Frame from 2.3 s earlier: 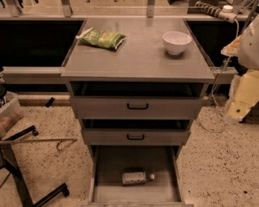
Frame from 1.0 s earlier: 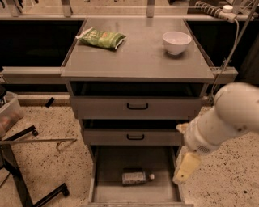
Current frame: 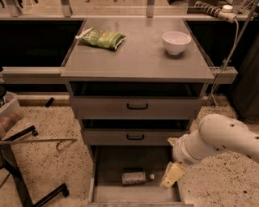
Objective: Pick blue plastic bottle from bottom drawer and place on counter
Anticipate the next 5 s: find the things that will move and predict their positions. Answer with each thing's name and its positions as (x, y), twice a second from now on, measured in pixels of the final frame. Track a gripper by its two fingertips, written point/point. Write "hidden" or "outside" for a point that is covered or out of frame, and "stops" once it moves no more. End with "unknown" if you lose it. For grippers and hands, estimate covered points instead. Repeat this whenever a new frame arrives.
robot gripper: (163, 186)/(169, 140) (154, 188)/(163, 147) (146, 190)/(157, 152) (141, 191)/(152, 156) (138, 190)/(147, 156) (134, 188)/(143, 157) (133, 187)/(142, 158) (133, 187)/(142, 159) (133, 187)/(142, 160) (134, 188)/(143, 161) (135, 189)/(144, 163)

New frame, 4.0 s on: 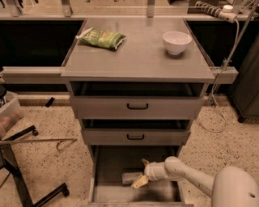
clear plastic bottle with label: (137, 177) (137, 177) (137, 177) (137, 177) (134, 180) (135, 177) (139, 171) (143, 165) (149, 157) (149, 155) (147, 151)
robot gripper: (133, 187)/(142, 160) (134, 188)/(143, 161) (135, 189)/(144, 163) (135, 189)/(143, 165) (134, 184)/(139, 171) (136, 181)/(139, 170) (140, 175)/(144, 165) (146, 168)/(148, 157) (153, 160)/(153, 148) (152, 158)/(153, 146) (151, 153)/(151, 141)

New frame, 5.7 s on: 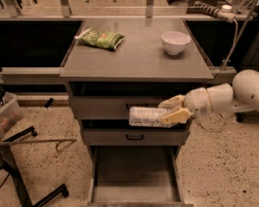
clear plastic bottle with label: (154, 117) (157, 86) (157, 75) (153, 66) (146, 53) (141, 51) (140, 54) (138, 57) (138, 57) (136, 61) (135, 63)
robot gripper: (159, 120)/(159, 106) (163, 87)/(163, 73) (163, 76)/(163, 62) (157, 66)/(158, 53) (149, 52)/(151, 41) (143, 50)/(147, 41) (140, 51)/(144, 44) (139, 53)/(143, 47) (137, 54)/(141, 48) (136, 58)/(140, 51) (135, 60)/(139, 54)

